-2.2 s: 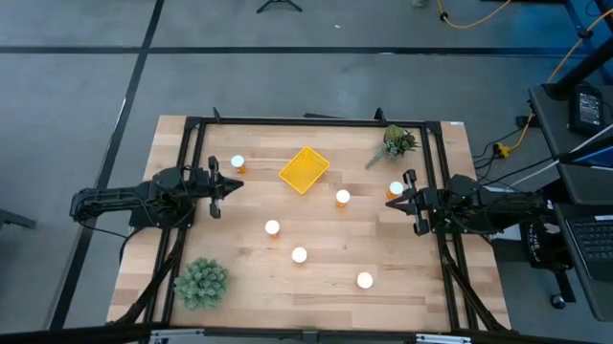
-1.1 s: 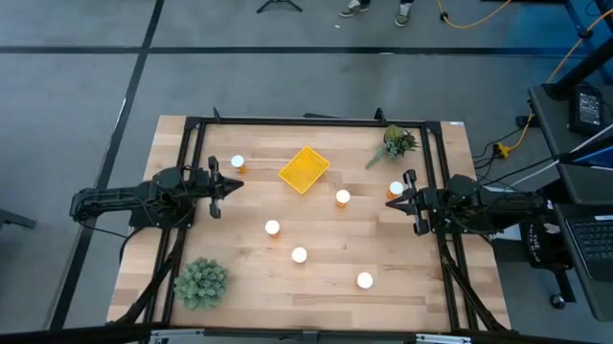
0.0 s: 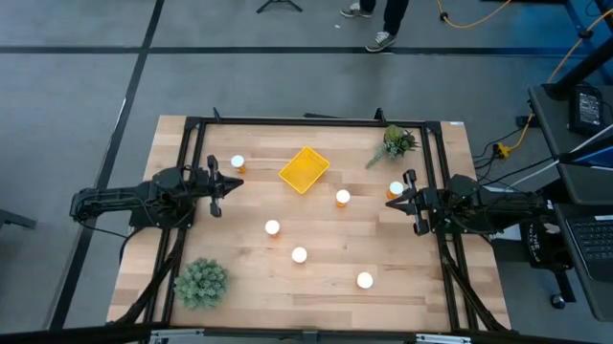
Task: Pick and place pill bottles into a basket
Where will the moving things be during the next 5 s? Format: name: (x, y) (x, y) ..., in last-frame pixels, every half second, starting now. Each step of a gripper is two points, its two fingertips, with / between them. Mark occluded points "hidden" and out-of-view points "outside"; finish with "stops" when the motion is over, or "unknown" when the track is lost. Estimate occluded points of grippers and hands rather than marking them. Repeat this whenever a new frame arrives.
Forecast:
robot's left gripper: (243, 182)/(243, 182) (244, 187)/(244, 187) (244, 187)/(244, 187) (244, 187)/(244, 187) (244, 182)/(244, 182) (243, 174)/(243, 174) (239, 171)/(239, 171) (236, 176)/(237, 176) (235, 175)/(237, 177) stops
robot's right gripper: (387, 206)/(386, 205) (386, 204)/(386, 203) (385, 201)/(385, 200) (387, 187)/(387, 186) (383, 185)/(383, 184) (383, 177)/(383, 176) (385, 170)/(385, 169) (388, 163)/(389, 162) stops

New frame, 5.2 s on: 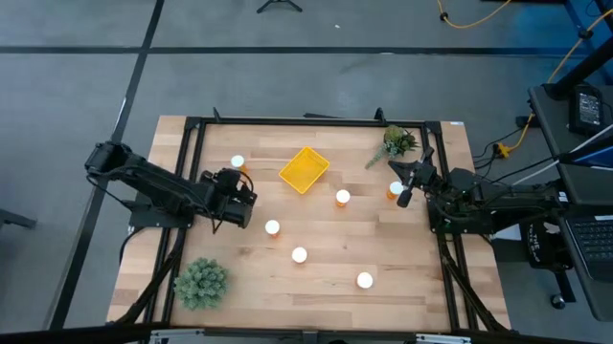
orange pill bottle with white cap: (239, 164) (239, 164) (239, 164) (239, 164) (239, 164) (240, 164) (240, 163) (242, 162) (246, 164) (255, 164) (261, 166)
robot's left gripper: (231, 175)/(245, 181) (230, 178)/(244, 181) (225, 178)/(239, 182) (232, 179)/(244, 184) (233, 174)/(246, 179) (232, 166)/(245, 171) (232, 160)/(246, 163) (238, 159)/(247, 162) (241, 161)/(250, 165) (255, 160)/(263, 168) (261, 160)/(266, 171)

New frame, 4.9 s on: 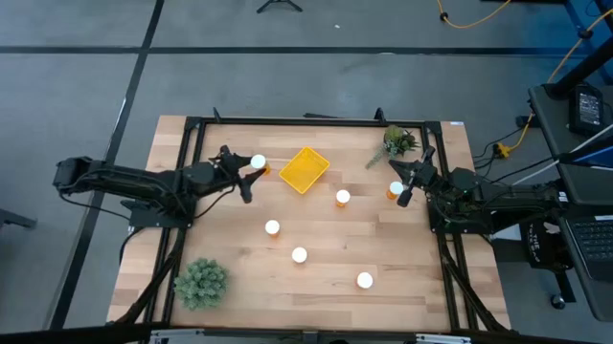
orange pill bottle with white cap: (261, 165) (263, 170) (275, 172) (291, 164) (301, 158) (305, 155) (307, 158) stops
robot's left gripper: (260, 159)/(265, 169) (264, 165)/(269, 175) (278, 165)/(282, 175) (294, 157)/(298, 167) (302, 150)/(306, 160) (304, 146)/(309, 155) (306, 152)/(311, 161) stops

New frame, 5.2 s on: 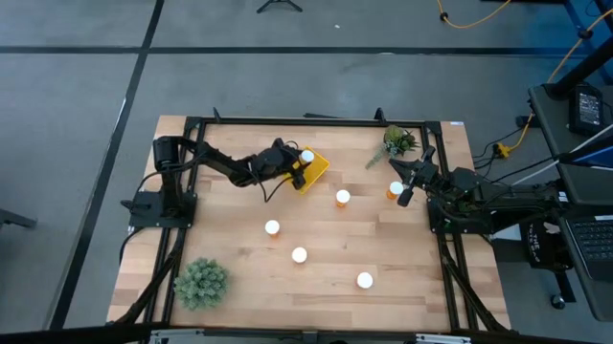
robot's left gripper: (305, 152)/(311, 162) (305, 152)/(312, 162) (306, 151)/(312, 161) (307, 153)/(313, 163) (307, 153)/(313, 163) (306, 151)/(312, 161) (308, 150)/(313, 161) (308, 145)/(314, 157) (292, 156)/(294, 169) (274, 173)/(274, 181) (269, 181)/(269, 181)
robot's right gripper: (389, 162)/(390, 161) (389, 162)/(390, 161) (389, 162)/(390, 161) (389, 162)/(390, 161) (389, 162)/(390, 161) (389, 162)/(390, 161) (389, 162)/(390, 161) (389, 162)/(389, 161) (387, 166)/(387, 165) (378, 173)/(379, 172) (382, 169)/(383, 169)

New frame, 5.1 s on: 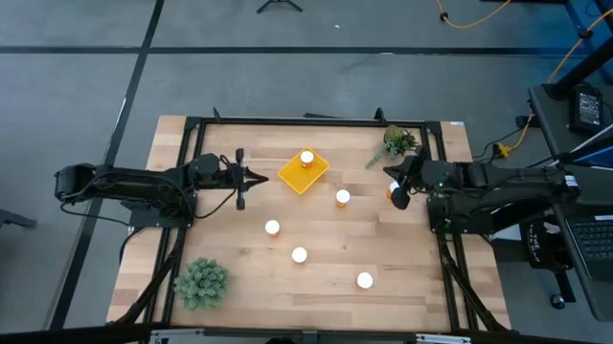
robot's right gripper: (384, 171)/(384, 170) (398, 189)/(398, 188) (401, 202)/(402, 201) (402, 202)/(404, 200) (398, 205)/(408, 194) (395, 203)/(407, 195) (395, 196)/(408, 189) (391, 193)/(404, 185) stops

